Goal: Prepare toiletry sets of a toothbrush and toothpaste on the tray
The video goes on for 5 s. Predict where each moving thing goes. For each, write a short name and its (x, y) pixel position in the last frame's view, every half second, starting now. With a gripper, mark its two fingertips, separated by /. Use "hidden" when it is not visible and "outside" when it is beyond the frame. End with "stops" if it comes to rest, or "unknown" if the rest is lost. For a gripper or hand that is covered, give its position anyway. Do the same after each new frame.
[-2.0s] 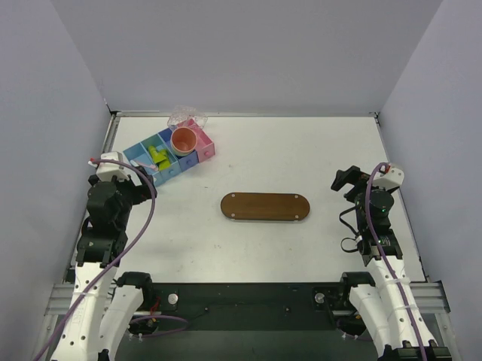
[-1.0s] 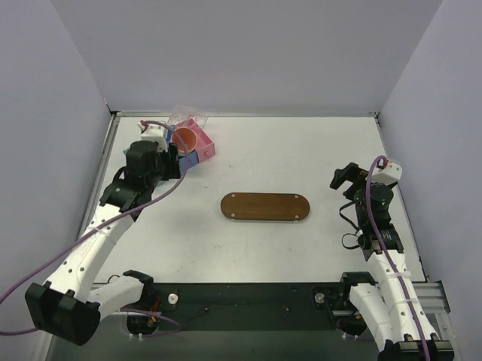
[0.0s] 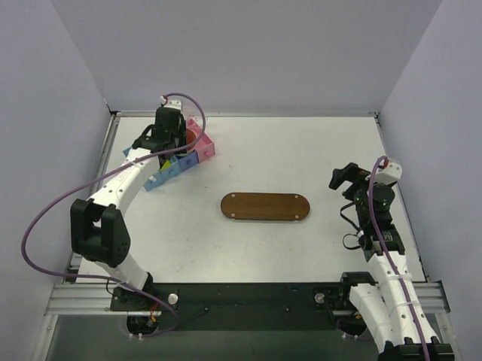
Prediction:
salmon pink plastic cup: (184, 141) (184, 141) (184, 141) (184, 141) (185, 142) (184, 144) (183, 143) (182, 139) (181, 137) (182, 135) (241, 157)
robot's left gripper: (171, 145)/(181, 145) (170, 144)/(177, 144) (169, 139)/(171, 139) (168, 140)/(172, 140) (170, 141)/(177, 141) (173, 146)/(176, 146) (171, 144)/(171, 144) (170, 138)/(170, 138) (169, 138)/(169, 138) (163, 135)/(163, 135) (232, 153)/(232, 153)
robot's right gripper: (335, 170)/(363, 180) (333, 170)/(360, 180) (332, 171)/(359, 180) (332, 171)/(358, 180) (330, 171)/(357, 180) (330, 171)/(357, 180) (329, 171)/(355, 180) (328, 171)/(355, 180) (328, 172)/(355, 180) (329, 171)/(355, 179) (314, 163)/(338, 168)

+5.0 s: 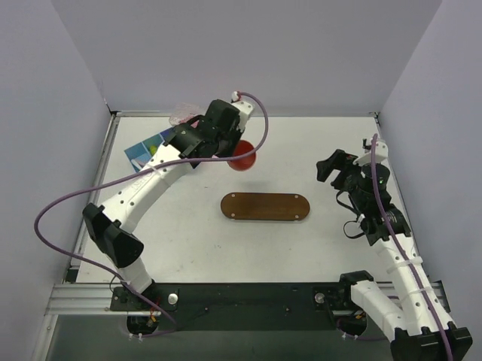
salmon pink plastic cup: (241, 155) (246, 181) (248, 184) (250, 186) (251, 186) (253, 185) (258, 182) (266, 179) (246, 191) (238, 197) (237, 197)
robot's left gripper: (229, 149)/(229, 149) (235, 176)/(235, 176) (241, 181)/(241, 181) (241, 182)/(241, 182) (241, 181)/(241, 181) (242, 180)/(242, 180) (241, 177)/(250, 181) (214, 154)/(234, 164) (168, 144)/(189, 143) stops
robot's right gripper: (318, 163)/(342, 169) (268, 187)/(286, 185) (255, 187)/(269, 184) (261, 182)/(270, 181) (261, 180)/(269, 180) (262, 179)/(269, 179) (268, 180)/(272, 180) (284, 175)/(287, 175) (253, 190)/(256, 189) (246, 191)/(249, 190) (245, 190)/(248, 189)

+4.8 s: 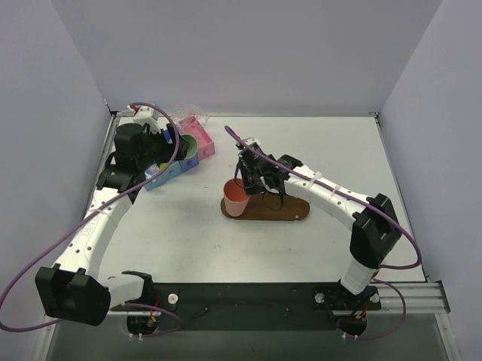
robot's left gripper: (168, 144)/(189, 143) (168, 144)/(189, 143) (168, 144)/(189, 143) (168, 144)/(189, 144) (168, 145)/(189, 144) (169, 145)/(189, 145) (168, 142)/(189, 145) (191, 111)/(205, 118) (187, 120)/(201, 128) (180, 115)/(194, 122) (183, 114)/(195, 120)
robot's right gripper: (246, 190)/(248, 189) (245, 191)/(247, 190) (243, 190)/(246, 189) (241, 189)/(244, 188) (237, 190)/(248, 187) (233, 192)/(250, 186) (243, 182)/(262, 176) (276, 176)/(294, 172) (280, 175)/(298, 171) (278, 176)/(296, 172) (277, 177)/(294, 173)

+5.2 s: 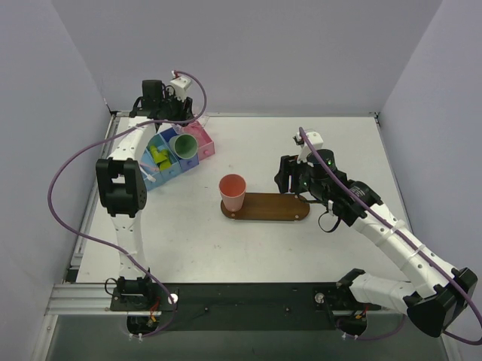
clear textured toothbrush holder: (188, 121) (190, 121) (188, 119) (188, 117) (190, 97) (200, 110) (214, 128) (224, 140) (225, 141) (231, 146) (240, 150)
robot's left gripper: (184, 113)/(194, 119) (189, 120)/(193, 122) (192, 120)/(192, 120) (193, 119)/(193, 119) (191, 96)/(191, 96) (231, 113)/(231, 113) (226, 147)/(226, 147) (226, 150)/(226, 150) (227, 151)/(227, 151) (235, 156)/(235, 156) (237, 159)/(245, 164)
robot's right gripper: (276, 178)/(293, 174) (276, 178)/(293, 174) (276, 178)/(292, 174) (276, 178)/(292, 174) (277, 176)/(295, 172) (267, 157)/(286, 158) (252, 159)/(268, 164) (238, 163)/(251, 167) (242, 155)/(253, 159) (236, 157)/(244, 160) (242, 150)/(244, 152)

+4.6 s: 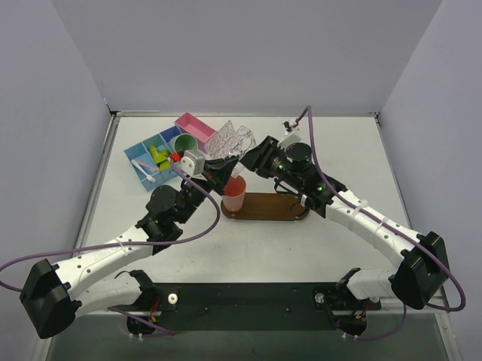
clear textured toothbrush holder: (231, 147) (242, 150) (253, 154) (269, 180) (271, 199) (273, 199) (273, 196) (273, 190) (272, 182) (272, 180) (272, 178)
robot's left gripper: (236, 157)/(236, 157) (237, 161)/(250, 170) (232, 163)/(250, 179) (240, 147)/(254, 166) (259, 171)/(269, 182) (258, 190)/(266, 196) (265, 194)/(265, 194) (265, 192)/(265, 192) (268, 183)/(268, 183) stops
robot's right gripper: (237, 157)/(243, 159) (243, 151)/(245, 152) (265, 151)/(268, 151) (284, 171)/(287, 170) (278, 186)/(281, 183) (278, 185)/(281, 182) (279, 185)/(282, 181) (275, 185)/(287, 173) (308, 172)/(329, 170) (295, 174)/(311, 176) (290, 175)/(302, 177)

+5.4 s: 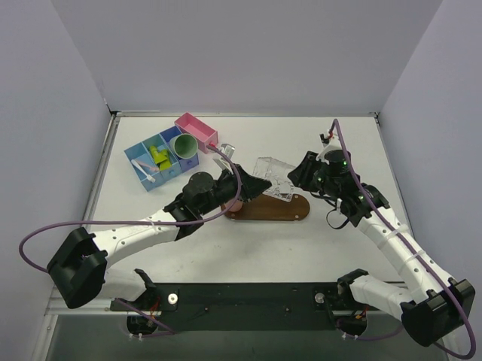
clear textured toothbrush holder: (274, 178) (276, 178) (280, 180) (281, 186) (277, 196) (271, 197) (269, 198) stops
robot's left gripper: (270, 182)/(271, 182) (272, 183)/(273, 183) (265, 175)/(276, 180) (206, 146)/(218, 149) (197, 150)/(210, 152) (191, 150)/(205, 154) stops
robot's right gripper: (289, 175)/(295, 176) (290, 173)/(294, 174) (296, 173)/(300, 173) (297, 181)/(301, 182) (289, 191)/(293, 191) (281, 192)/(285, 192) (278, 191)/(282, 192) (278, 192)/(282, 192) (277, 192)/(281, 192) (276, 191)/(280, 191) (272, 192)/(281, 192)

